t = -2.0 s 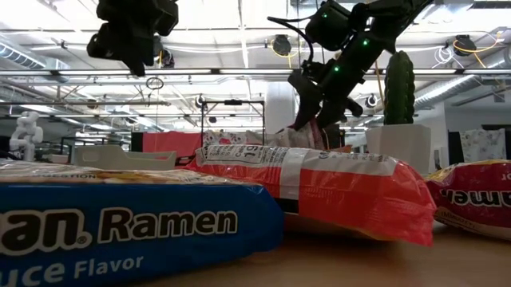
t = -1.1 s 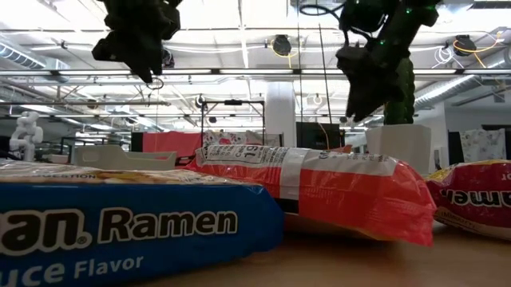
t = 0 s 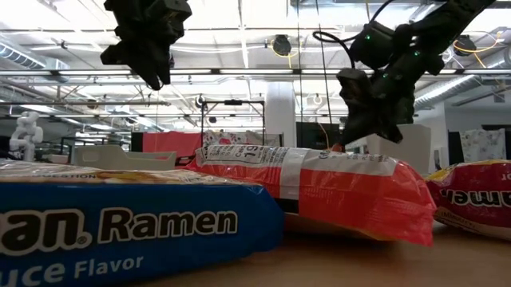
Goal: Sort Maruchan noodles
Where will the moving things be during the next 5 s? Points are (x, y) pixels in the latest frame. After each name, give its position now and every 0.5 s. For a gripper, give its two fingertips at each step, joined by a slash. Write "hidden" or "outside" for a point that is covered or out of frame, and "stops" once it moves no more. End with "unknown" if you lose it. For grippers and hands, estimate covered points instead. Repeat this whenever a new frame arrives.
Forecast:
blue ramen packet: hidden hidden hidden hidden hidden hidden hidden hidden hidden (301, 126) (316, 67)
robot's left gripper: (158, 89)/(167, 84) (153, 86)/(158, 79) (121, 108)/(122, 101) (63, 108)/(57, 97) (81, 109)/(83, 99) (115, 113)/(121, 104) (132, 79)/(137, 62) (123, 88)/(125, 72) (111, 96)/(110, 83) (128, 88)/(125, 74) (204, 56)/(207, 31)
robot's right gripper: (342, 139)/(342, 140) (335, 96)/(336, 97) (361, 57)/(362, 58) (365, 33)/(367, 34) (372, 68)/(376, 76) (387, 103)/(392, 122) (384, 132)/(385, 150) (380, 171)/(383, 186) (367, 186)/(368, 189) (314, 85)/(314, 85) (313, 9)/(313, 9)

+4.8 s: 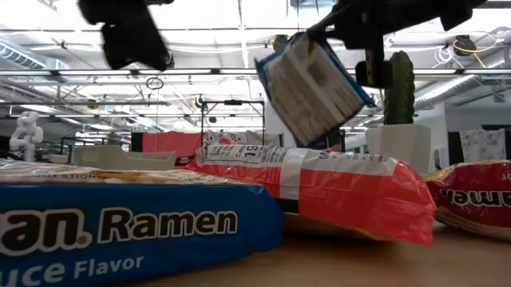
blue ramen packet: (312, 88) (322, 36) (315, 29) (309, 22) (299, 18) (294, 5) (290, 3) (285, 2) (281, 1) (286, 6) (283, 14)
robot's left gripper: (165, 68)/(164, 52) (246, 31)/outside (262, 31)/(269, 2) (268, 30)/(275, 3) (267, 19)/outside (263, 19)/outside (256, 14)/outside (259, 14)/outside outside (270, 1)/outside (268, 9)/outside
robot's right gripper: (309, 34)/(309, 34) outside outside outside outside outside outside outside outside outside outside

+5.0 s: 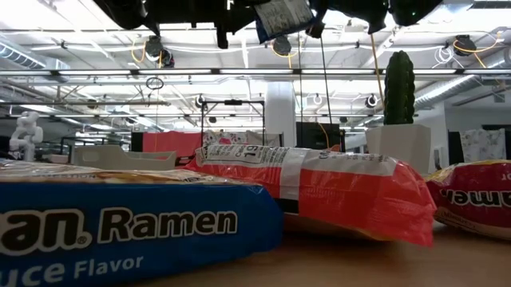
blue ramen packet: (283, 14) (267, 17) (206, 72) (151, 110) (122, 131) (112, 138) (140, 150) (143, 152) stops
robot's left gripper: (268, 9)/outside (253, 15)/(256, 4) (201, 74)/(205, 68) (152, 101)/(158, 100) (130, 125)/(135, 129) (118, 131)/(123, 135) (119, 129)/(131, 136) (152, 124)/(171, 118) (182, 108)/(192, 90) (181, 104)/(186, 84) (159, 107)/(158, 85)

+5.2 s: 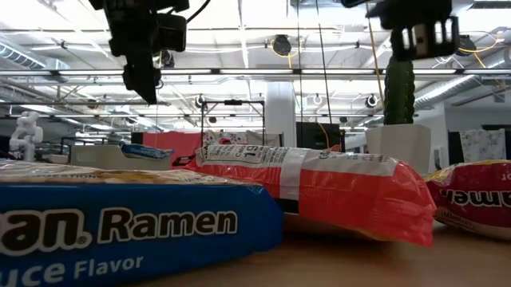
orange ramen packet: (310, 193) (310, 193) (310, 193) (312, 194) (337, 194) (297, 120) (272, 80) (257, 64) (243, 48) (253, 43) (257, 42)
robot's left gripper: (152, 103)/(148, 78) (145, 90)/(142, 61) (151, 92)/(154, 65) (157, 94)/(164, 73) (165, 95)/(177, 81) (162, 92)/(174, 76) (202, 63)/(208, 33) (222, 28)/(227, 3) (233, 57)/(244, 47) (242, 62)/(251, 53) (249, 54)/(255, 47)
robot's right gripper: outside/(369, 13) (391, 57)/(379, 101) (420, 159)/(382, 174) (405, 197)/(377, 200) (426, 187)/(424, 187) (324, 71)/(324, 71) (263, 7)/(263, 7) (265, 22)/(265, 22) (255, 10)/(255, 10) (259, 1)/(259, 1) (267, 2)/(267, 8)

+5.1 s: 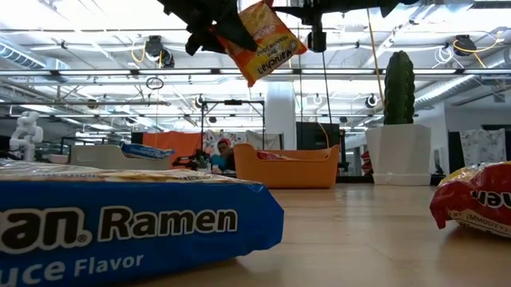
orange ramen packet: (258, 41) (249, 26) (237, 12) (228, 3) (240, 1) (257, 7) (261, 10) hidden hidden hidden hidden
robot's left gripper: (248, 54)/(255, 47) (246, 37)/(249, 22) (215, 28)/(214, 8) (202, 17)/outside (228, 1)/outside (242, 22)/(243, 4) (252, 24)/(253, 6) (240, 39)/(246, 1) (197, 42)/(201, 6) (169, 43)/(169, 3) (170, 45)/(177, 8)
robot's right gripper: (269, 1)/(270, 11) outside outside outside/(257, 17) outside/(256, 21) outside/(262, 14) (266, 1)/(265, 15) outside/(277, 9) outside outside outside

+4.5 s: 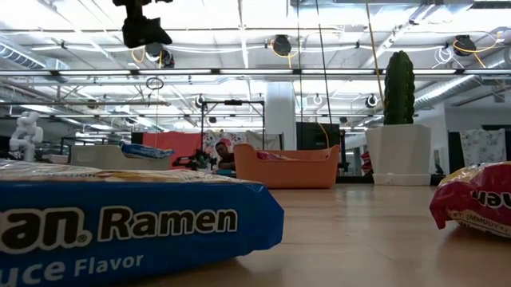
robot's left gripper: (169, 43)/(169, 3) (170, 45)/(177, 8) (175, 43)/(189, 8) (177, 29)/outside (163, 43)/outside (167, 55)/(179, 9) (172, 61)/(177, 16) (150, 70)/(143, 26) (146, 73)/(139, 32) (159, 77)/(163, 43) (158, 76)/(176, 45)
robot's right gripper: outside outside outside outside outside outside (493, 47)/outside (498, 128)/outside (505, 166)/outside (469, 139)/(470, 140) (485, 99)/(486, 106)

